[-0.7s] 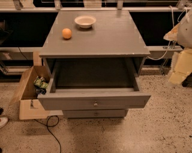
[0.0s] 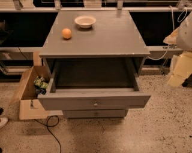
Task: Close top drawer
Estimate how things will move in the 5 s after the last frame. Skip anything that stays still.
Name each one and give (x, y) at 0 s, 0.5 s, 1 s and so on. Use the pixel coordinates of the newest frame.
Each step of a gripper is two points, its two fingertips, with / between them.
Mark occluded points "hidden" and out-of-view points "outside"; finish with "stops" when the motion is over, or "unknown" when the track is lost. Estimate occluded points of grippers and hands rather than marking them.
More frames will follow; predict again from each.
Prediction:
grey wooden drawer: (95, 85) (95, 85) (95, 85) (95, 85) (95, 85) (95, 85) (95, 85) (95, 85) (95, 84) (95, 81) (95, 78)
robot gripper: (167, 87)/(164, 41) (151, 99)/(152, 58) (135, 112)/(140, 76) (121, 118)/(129, 92) (120, 112)/(125, 101) (121, 107)/(123, 105) (119, 107)/(120, 104) (117, 106)/(118, 104) (114, 104)/(115, 102) (111, 100)/(112, 98) (107, 95)/(107, 93)

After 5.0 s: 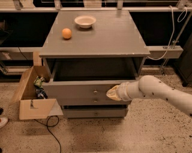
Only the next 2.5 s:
grey wooden drawer: (95, 78) (95, 76) (95, 75) (95, 74) stops
robot gripper: (107, 95)/(107, 93) (106, 92)/(107, 91) (106, 89)/(106, 88) (106, 87)/(107, 85) (108, 84)/(108, 82) (113, 84)/(114, 82)

